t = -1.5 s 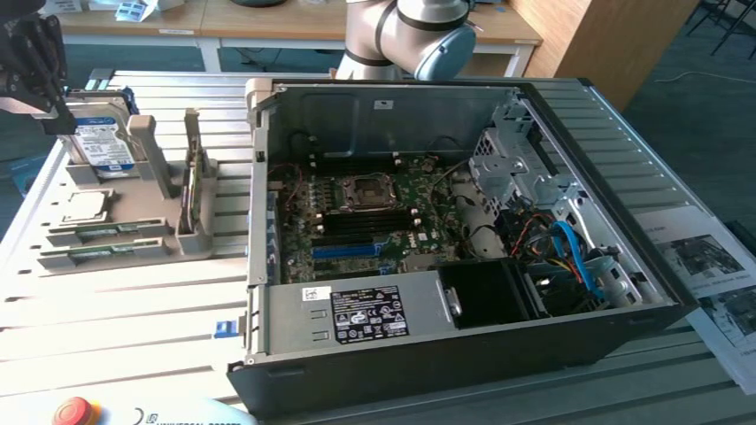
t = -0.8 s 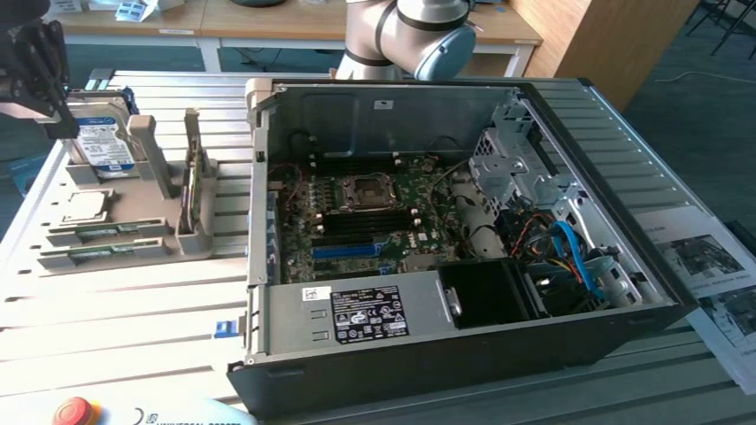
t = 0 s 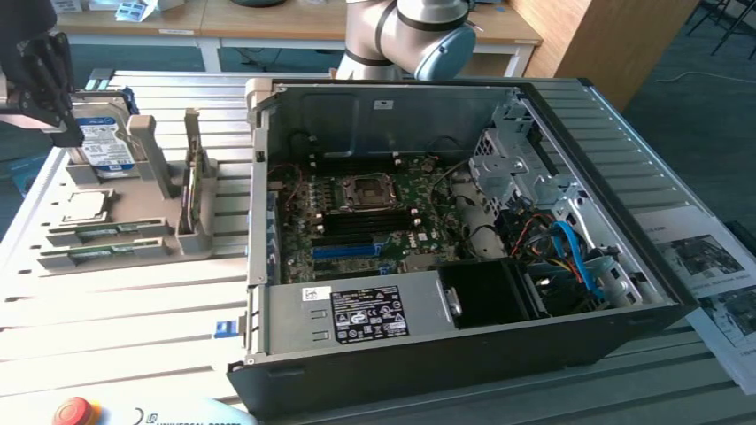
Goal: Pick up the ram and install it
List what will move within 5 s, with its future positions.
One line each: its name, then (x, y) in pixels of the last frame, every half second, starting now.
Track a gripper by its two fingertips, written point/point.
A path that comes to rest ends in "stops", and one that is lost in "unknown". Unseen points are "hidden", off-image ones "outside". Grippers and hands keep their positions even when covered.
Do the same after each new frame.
gripper: (73, 147)/(73, 147) (77, 153)/(77, 153) (81, 160)/(81, 160) (84, 166)/(84, 166) (87, 171)/(87, 172) (89, 176)/(89, 176) stops

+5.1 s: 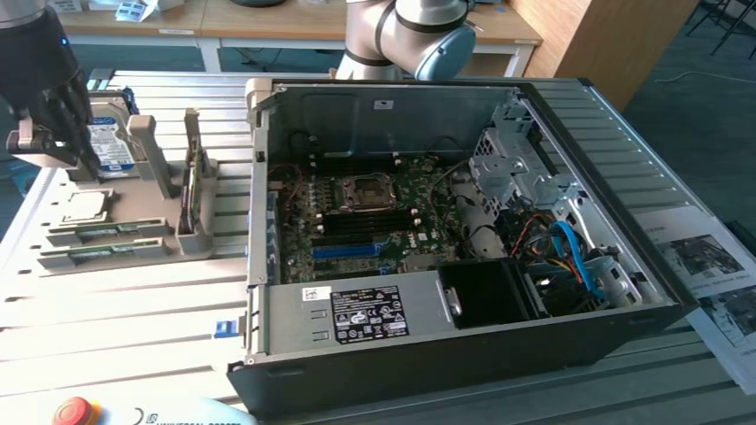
gripper: (91, 172)/(88, 181) (91, 169)/(87, 183) (94, 173)/(89, 187) (97, 179)/(93, 192) (100, 184)/(96, 197) (103, 189)/(99, 202) (106, 194)/(102, 207) (107, 196)/(103, 209) stops

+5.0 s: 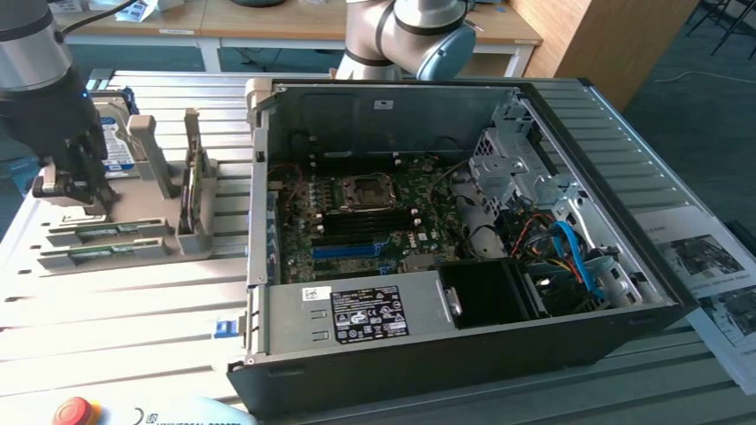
gripper: (105, 201)/(101, 215) (105, 201)/(101, 215) (105, 202)/(101, 215) (105, 204)/(102, 212) (106, 206)/(103, 214) (108, 210)/(105, 218) (110, 214)/(108, 222) (114, 219)/(111, 227) stops

